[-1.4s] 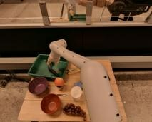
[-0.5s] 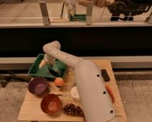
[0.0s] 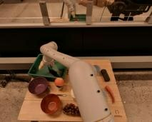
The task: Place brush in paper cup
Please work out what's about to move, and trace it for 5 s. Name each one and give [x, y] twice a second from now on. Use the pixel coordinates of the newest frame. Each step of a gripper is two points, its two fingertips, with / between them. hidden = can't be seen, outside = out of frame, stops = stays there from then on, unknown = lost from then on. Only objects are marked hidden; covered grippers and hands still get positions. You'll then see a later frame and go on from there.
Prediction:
robot's right gripper: [53, 66]/[40, 68] [53, 66]/[39, 68] [53, 66]/[39, 68] [53, 66]/[39, 67] [53, 66]/[39, 67] [53, 66]/[39, 67] [53, 66]/[39, 67] [51, 66]/[41, 67] [54, 67]/[41, 68] [54, 68]/[42, 69] [51, 69]/[46, 69]

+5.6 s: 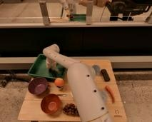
black-handled brush: [51, 69] [54, 67] [56, 65] [56, 63] [58, 62] [61, 62] [63, 64] [66, 68] [69, 75] [76, 83] [78, 90]
robot's right gripper: [53, 68]/[49, 68] [55, 64]/[51, 65] [55, 62]/[53, 62] [54, 59]/[53, 59] [57, 59]/[55, 59] [60, 60]/[58, 60] [60, 62]/[59, 63] [63, 66]/[61, 67] [66, 73]/[64, 74] [72, 82]/[71, 83] [76, 89]/[75, 90]

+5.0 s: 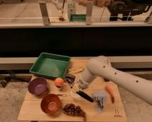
black-handled brush: [78, 90] [81, 92] [82, 93] [82, 93] [81, 92] [81, 91] [80, 90] [79, 91] [80, 91] [82, 89] [89, 90]
white paper cup: [76, 93] [76, 93] [76, 93] [76, 93] [76, 93] [76, 93] [76, 93] [76, 93] [77, 94] [77, 94] [81, 97]
robot's right gripper: [76, 89]/[75, 90] [79, 92]/[78, 93] [80, 93]/[79, 94] [80, 93]/[79, 94] [79, 92]/[78, 93] [78, 90]/[77, 91] [77, 89]/[76, 91] [80, 86]/[71, 94] [82, 85]/[70, 95] [82, 85]/[70, 95] [84, 84]/[70, 94]

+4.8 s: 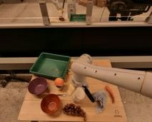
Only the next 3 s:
black-handled brush: [85, 89] [95, 91] [99, 92] stops
white paper cup: [79, 95] [85, 100] [88, 101] stops
crumpled grey-blue cloth: [100, 101] [102, 99] stops

